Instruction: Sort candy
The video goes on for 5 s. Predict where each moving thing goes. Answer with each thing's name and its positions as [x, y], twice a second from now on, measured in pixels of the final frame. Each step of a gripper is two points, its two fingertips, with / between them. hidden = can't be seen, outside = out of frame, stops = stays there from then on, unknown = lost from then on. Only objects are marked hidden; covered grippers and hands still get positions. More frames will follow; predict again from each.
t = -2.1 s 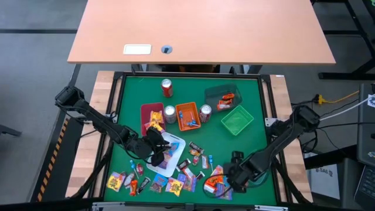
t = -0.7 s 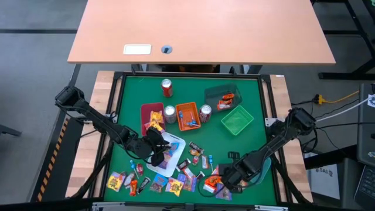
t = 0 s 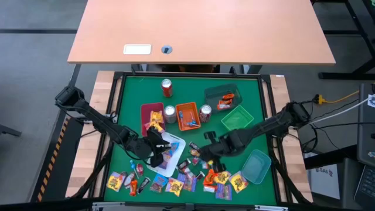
blue candy packet: [195, 154] [177, 147] [173, 145] [170, 149] [170, 152] stops
blue lollipop: [134, 168] [134, 168] hidden hidden hidden hidden hidden hidden hidden [138, 161] [139, 158]
robot's left gripper: [170, 145]/[171, 149] [161, 162]/[161, 166] [142, 175]/[142, 178] [138, 172]/[139, 175] [130, 169]/[133, 171] [131, 167]/[135, 168] [131, 172]/[135, 173] [134, 174]/[137, 175] [134, 169]/[135, 169] [134, 169]/[134, 169] [135, 167]/[135, 167]
robot's right gripper: [206, 155]/[206, 155] [182, 142]/[182, 142] [175, 139]/[175, 139] [172, 146]/[172, 146] [171, 148]/[171, 148] [172, 151]/[171, 146] stops

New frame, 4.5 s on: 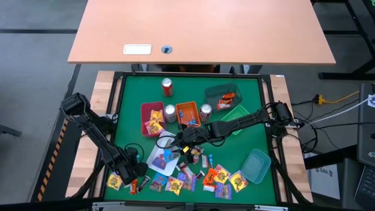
blue lollipop: [138, 161] [139, 158] [142, 154] [148, 149] [161, 139] [177, 123] [185, 114] [189, 113] [191, 115] stops
robot's left gripper: [134, 169]/[134, 169] [135, 167]/[135, 167] [141, 163]/[141, 163] [145, 159]/[145, 159] [162, 148]/[162, 148] [181, 125]/[181, 125] [185, 116]/[185, 116] [188, 114]/[189, 116] [187, 116]/[190, 119] [187, 131]/[189, 136] [185, 144]/[186, 149]
robot's right gripper: [172, 152]/[171, 145] [173, 152]/[173, 145] [176, 150]/[175, 143] [177, 150]/[176, 143] [188, 148]/[187, 141] [208, 150]/[206, 143] [217, 156]/[216, 149] [219, 158]/[217, 151] [222, 162]/[221, 155] [223, 176]/[223, 168] [224, 180]/[223, 173]

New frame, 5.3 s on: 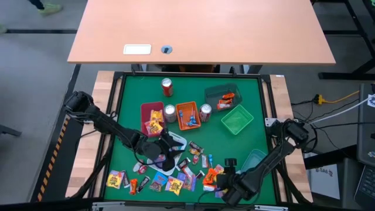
yellow candy packet: [221, 175] [221, 173] [218, 169] [219, 167] [209, 155] [181, 130] [161, 115] [157, 115] [156, 116] [154, 117] [153, 118]
robot's left gripper: [184, 146]/[185, 151] [184, 146]/[185, 151] [184, 146]/[185, 151] [183, 145]/[184, 150] [178, 147]/[178, 153] [170, 147]/[169, 153] [165, 154]/[164, 161] [160, 163]/[158, 169] [143, 174]/[143, 179] [141, 169]/[141, 174] [137, 176]/[138, 180]
robot's right gripper: [223, 179]/[223, 172] [222, 177]/[222, 170] [220, 170]/[220, 170] [223, 167]/[223, 167] [217, 155]/[217, 155] [183, 132]/[183, 132] [161, 113]/[161, 113] [158, 115]/[158, 115] [158, 115]/[158, 115] [157, 117]/[159, 113] [157, 117]/[159, 112]

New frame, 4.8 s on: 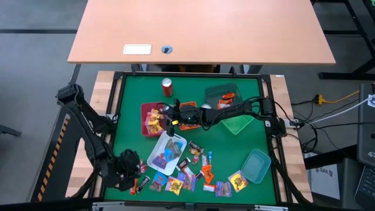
silver and red candy bar: [138, 166] [138, 166] [139, 165] [139, 165] [145, 163] [152, 162] [160, 160] [165, 158] [170, 155] [171, 155] [172, 154]
robot's left gripper: [140, 172]/[141, 177] [133, 167]/[135, 171] [137, 164]/[139, 168] [137, 164]/[139, 168] [137, 166]/[138, 167] [146, 165]/[147, 167] [159, 163]/[160, 165] [165, 160]/[165, 162] [169, 159]/[169, 160] [169, 158]/[170, 160] [170, 156]/[171, 158]
robot's right gripper: [157, 118]/[159, 113] [161, 122]/[161, 117] [170, 144]/[169, 138] [177, 163]/[175, 157] [180, 165]/[178, 159] [179, 165]/[177, 159] [176, 165]/[174, 159] [175, 164]/[170, 151] [172, 162]/[167, 150] [172, 162]/[167, 152] [171, 159]/[168, 153]

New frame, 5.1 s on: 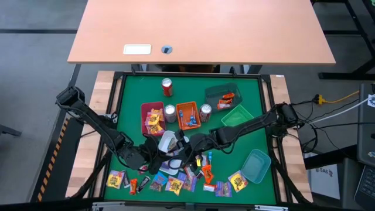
silver and red candy bar: [173, 154] [173, 150] [179, 146] [194, 127] [211, 103] [221, 92] [216, 97] [213, 101] stops
robot's left gripper: [170, 156]/[171, 158] [170, 157]/[171, 159] [169, 156]/[171, 160] [168, 155]/[170, 160] [167, 159]/[168, 164] [145, 173]/[146, 178] [138, 170]/[141, 174] [141, 168]/[143, 173] stops
robot's right gripper: [171, 158]/[169, 153] [170, 157]/[169, 154] [174, 155]/[174, 154] [199, 121]/[199, 120] [223, 89]/[223, 88] [225, 86]/[227, 82] [224, 89]/[226, 82] [223, 90]/[225, 84] [223, 90]/[225, 84] [223, 90]/[225, 84] [223, 95]/[225, 88]

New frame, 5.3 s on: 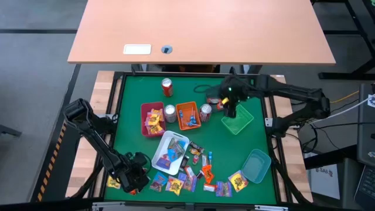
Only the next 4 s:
pink wrapped candy: [144, 170] [154, 165] [163, 160] [169, 156] [173, 153] [174, 153] [174, 154] [175, 156] [192, 145]
robot's left gripper: [143, 171]/[145, 173] [147, 173]/[149, 175] [165, 165]/[166, 168] [172, 156]/[173, 159] [175, 154]/[176, 157] [175, 154]/[176, 157] [175, 154]/[176, 157] [175, 157]/[176, 162] [173, 156]/[175, 162]
robot's right gripper: [220, 105]/[222, 98] [202, 134]/[202, 125] [183, 149]/[182, 141] [175, 158]/[174, 150] [175, 156]/[174, 148] [175, 154]/[174, 150] [175, 152]/[174, 152] [176, 152]/[176, 152] [193, 143]/[193, 143]

